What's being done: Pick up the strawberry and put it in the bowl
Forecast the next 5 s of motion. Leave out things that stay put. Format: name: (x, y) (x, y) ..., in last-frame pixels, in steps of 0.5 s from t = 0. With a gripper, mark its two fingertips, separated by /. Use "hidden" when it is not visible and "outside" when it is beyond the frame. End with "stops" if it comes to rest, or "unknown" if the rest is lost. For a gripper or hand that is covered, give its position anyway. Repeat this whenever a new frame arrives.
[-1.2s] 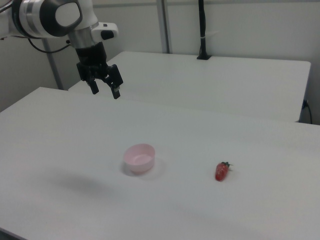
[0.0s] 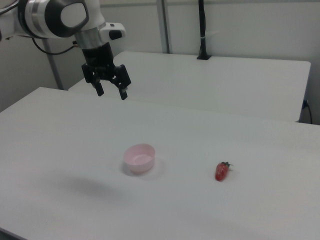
red strawberry: (222, 171) (222, 171) (222, 171) (222, 171) (220, 171) (206, 157) (186, 146) (157, 147) (136, 151) (133, 157) (133, 157)
black two-finger gripper: (101, 95)/(124, 98) (132, 116)/(156, 120) (164, 136)/(188, 142) (195, 157)/(219, 164) (203, 165)/(224, 173) (197, 155)/(212, 162) (181, 147)/(192, 153) (151, 148)/(162, 155) (131, 149)/(145, 155) (125, 138)/(145, 143) (114, 108)/(134, 114)

